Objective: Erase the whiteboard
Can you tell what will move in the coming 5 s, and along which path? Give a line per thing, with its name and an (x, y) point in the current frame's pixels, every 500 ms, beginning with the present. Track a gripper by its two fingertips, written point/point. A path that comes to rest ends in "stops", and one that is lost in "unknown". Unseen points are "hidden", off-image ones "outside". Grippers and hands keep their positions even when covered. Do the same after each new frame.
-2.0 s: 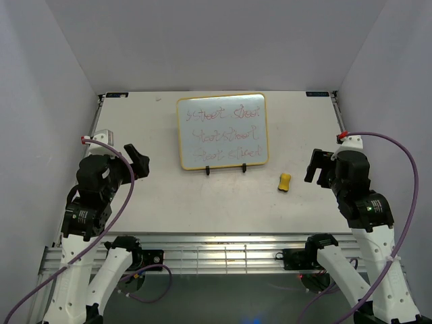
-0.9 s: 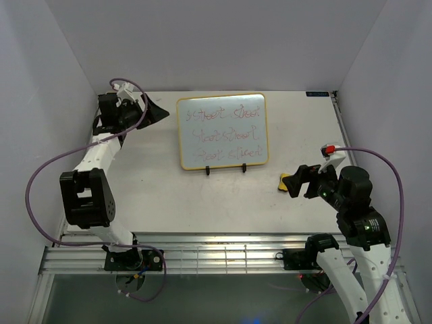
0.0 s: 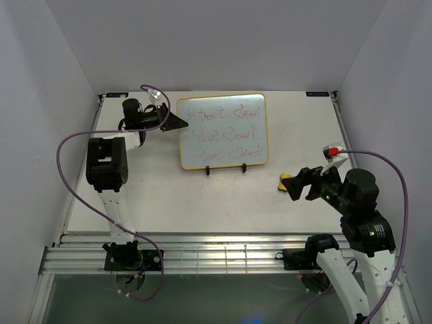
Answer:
yellow-framed whiteboard: (223, 132) (223, 132) (223, 132) (223, 132) (221, 132) (221, 108) (206, 121) (201, 151) (195, 159) (197, 161) (198, 162)
robot's left gripper: (185, 125)/(188, 124) (191, 129)/(192, 128) (193, 130)/(193, 130) (193, 131)/(193, 130) (192, 129)/(192, 129) (187, 108)/(187, 108) (172, 128)/(172, 128) (169, 152)/(170, 152) (170, 158)/(170, 158) stops
robot's right gripper: (283, 179)/(303, 172) (282, 178)/(303, 170) (282, 178)/(302, 171) (282, 179)/(302, 171) (282, 178)/(303, 172) (286, 180)/(307, 182) (283, 177)/(303, 182) (281, 181)/(294, 184) (279, 180)/(292, 183) stops

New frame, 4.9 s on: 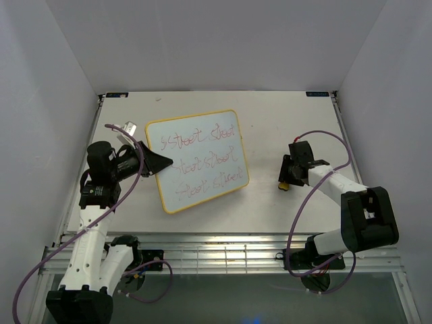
yellow-framed whiteboard: (198, 162) (199, 163) (199, 164) (212, 178) (219, 184) (220, 188) (221, 190) (221, 192) stops
yellow eraser: (285, 182) (286, 182) (286, 181) (253, 172) (208, 175) (189, 167) (204, 161) (188, 169) (217, 174) (228, 176) (213, 172)
robot's left gripper: (172, 160)/(172, 160) (173, 161)/(174, 161) (173, 162)/(174, 161) (184, 174)/(184, 174) (191, 178)/(192, 178) (193, 183)/(193, 182) (193, 184)/(193, 184) (192, 186)/(193, 186) stops
robot's right gripper: (281, 179)/(291, 181) (282, 180)/(290, 181) (283, 179)/(290, 181) (269, 162)/(276, 161) (205, 175)/(210, 170) (186, 167)/(191, 162) (202, 162)/(208, 158) (180, 175)/(185, 169) (214, 176)/(220, 172) (215, 178)/(221, 175) (212, 172)/(218, 169)

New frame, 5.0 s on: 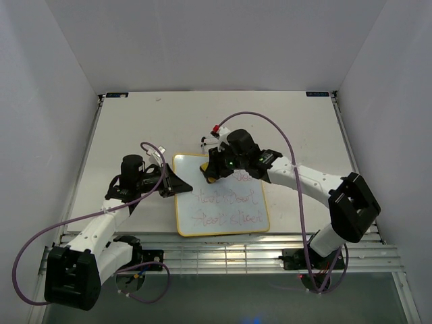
yellow-framed whiteboard: (221, 194) (221, 198) stops
yellow eraser: (209, 172) (238, 176) (250, 184) (262, 192) (236, 194) (215, 201) (260, 210) (247, 207) (236, 208) (231, 207) (244, 203)
robot's right gripper: (206, 173)/(211, 170) (249, 182)/(255, 181) (228, 189)/(233, 188) (258, 192)/(263, 192) (241, 191)/(246, 191) (209, 201)/(214, 199) (257, 210)/(263, 210) (246, 207)/(252, 207) (234, 209)/(239, 207) (226, 207)/(231, 205) (236, 205)/(242, 203)

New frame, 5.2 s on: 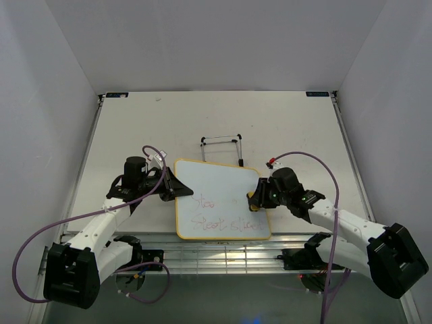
yellow eraser: (253, 201) (259, 205) (249, 201) (244, 201) (231, 201) (234, 204) (252, 210) (257, 213) (258, 210) (236, 209) (200, 209)
robot's right gripper: (250, 201)/(255, 201) (255, 205)/(261, 205) (232, 201)/(237, 200) (245, 201)/(250, 200) (219, 203)/(224, 200) (238, 200)/(244, 199) (249, 211)/(254, 210) (254, 213)/(260, 213) (257, 210)/(262, 210) (233, 209)/(238, 208) (196, 211)/(201, 208)

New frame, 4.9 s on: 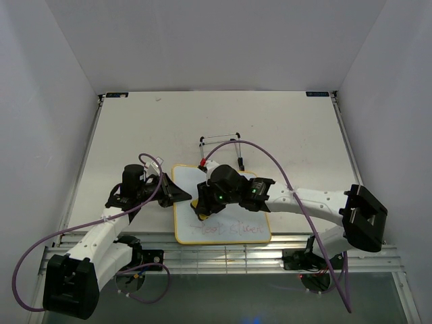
yellow eraser: (199, 209) (203, 207) (201, 207) (197, 210) (195, 212) (191, 205) (199, 198) (189, 216) (215, 218) (218, 216) (195, 217)
robot's right gripper: (196, 211)/(201, 208) (202, 206)/(208, 204) (196, 208)/(202, 204) (194, 215)/(200, 211) (193, 215)/(198, 211) (189, 203)/(195, 199) (197, 197)/(202, 193) (184, 221)/(188, 215) (213, 218)/(218, 214) (222, 218)/(227, 214) (190, 217)/(195, 213)

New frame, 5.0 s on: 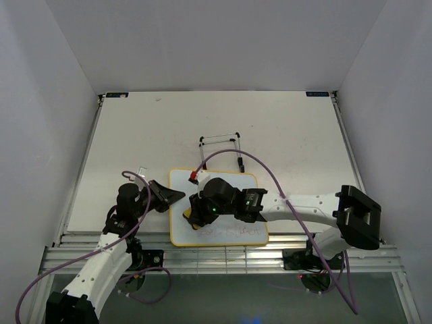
yellow eraser: (192, 219) (223, 188) (239, 192) (222, 211) (193, 231) (189, 232) (214, 231) (236, 229) (211, 230) (186, 231) (216, 221)
robot's right gripper: (190, 219)/(195, 215) (220, 188)/(225, 186) (236, 192)/(242, 190) (218, 213)/(224, 209) (188, 235)/(193, 229) (185, 235)/(190, 229) (213, 232)/(218, 228) (236, 230)/(242, 227) (199, 229)/(204, 225) (182, 233)/(187, 227) (218, 221)/(224, 218)

